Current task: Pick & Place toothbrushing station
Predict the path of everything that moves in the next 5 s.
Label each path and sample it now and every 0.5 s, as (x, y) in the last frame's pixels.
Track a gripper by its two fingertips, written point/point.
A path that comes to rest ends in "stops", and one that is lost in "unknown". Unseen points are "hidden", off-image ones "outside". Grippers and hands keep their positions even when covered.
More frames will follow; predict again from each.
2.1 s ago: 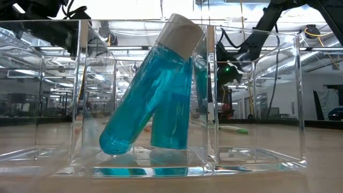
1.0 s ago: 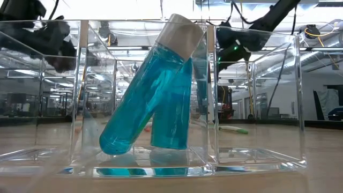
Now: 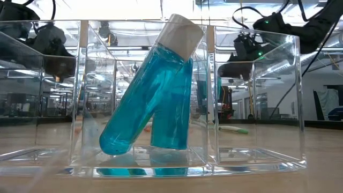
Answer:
blue mouthwash bottle: (210, 83) (211, 83) (214, 76) (221, 66) (237, 52) (262, 29) (274, 11) (272, 6) hidden hidden hidden
robot's right gripper: (215, 74)/(216, 76) (216, 73)/(216, 76) (214, 66)/(214, 69) (219, 53)/(216, 57) (235, 32)/(229, 38) outside/(258, 6) outside outside outside outside outside

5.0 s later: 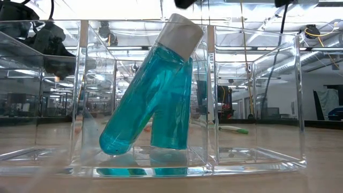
blue mouthwash bottle: hidden (137, 9) (138, 37) (138, 65) (138, 88) stops
robot's right gripper: outside outside (145, 10)/(138, 24) (145, 10)/(138, 24) (146, 7)/(138, 26) outside (222, 6)/(212, 20) (216, 53)/(215, 59) (205, 86)/(208, 88) (201, 99)/(204, 100) (196, 103)/(202, 104)

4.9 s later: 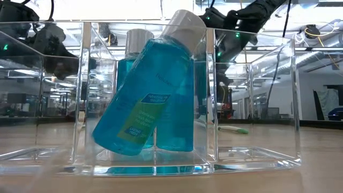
green and white toothbrush: (219, 128) (219, 128) (219, 128) (219, 128) (219, 128) (223, 126) (221, 115) (212, 92) (208, 55) (219, 3) (226, 10)
robot's right gripper: (192, 99)/(197, 99) (200, 118)/(207, 118) (203, 125)/(209, 124) (201, 127)/(207, 127) (202, 127)/(207, 128) (203, 127)/(206, 127) (195, 113)/(196, 113) (169, 73)/(170, 74) (157, 15)/(157, 19) outside outside

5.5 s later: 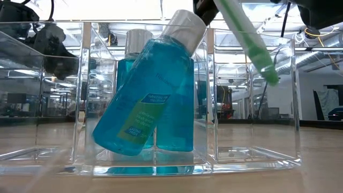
green and white toothbrush: (234, 17) (234, 47) (229, 60) (218, 73) (215, 75) stops
robot's right gripper: outside outside outside (155, 1)/(154, 9) (152, 13)/(152, 21) (151, 7)/(151, 23) outside/(145, 15) (168, 54)/(175, 60) (186, 117)/(195, 117) (207, 120)/(217, 121) (195, 117)/(205, 120)

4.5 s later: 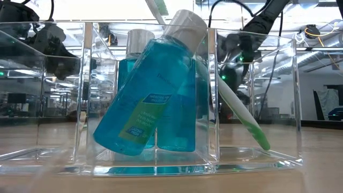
green and white toothbrush: (196, 123) (196, 123) (196, 123) (196, 123) (196, 123) (196, 123) (196, 123) (197, 123) (203, 124) (213, 125) (217, 108)
robot's right gripper: (207, 120)/(217, 121) (195, 117)/(205, 120) (183, 119)/(191, 123) (175, 111)/(182, 118) (192, 111)/(202, 114) (191, 123)/(201, 126) (188, 127)/(198, 128) (189, 128)/(196, 129) (191, 128)/(194, 129) (185, 122)/(187, 122) (180, 102)/(183, 103)

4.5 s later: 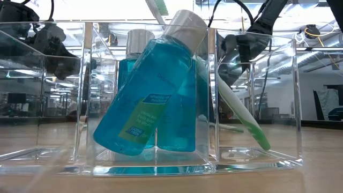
green and white toothbrush: (213, 125) (217, 108) (220, 91) (222, 66) (226, 25) (231, 3) (236, 2) (237, 10) (233, 22) (230, 35) (229, 54)
robot's right gripper: (185, 122)/(187, 122) (180, 102)/(183, 103) (176, 79)/(178, 81) (168, 49)/(170, 53) outside outside outside outside outside outside outside

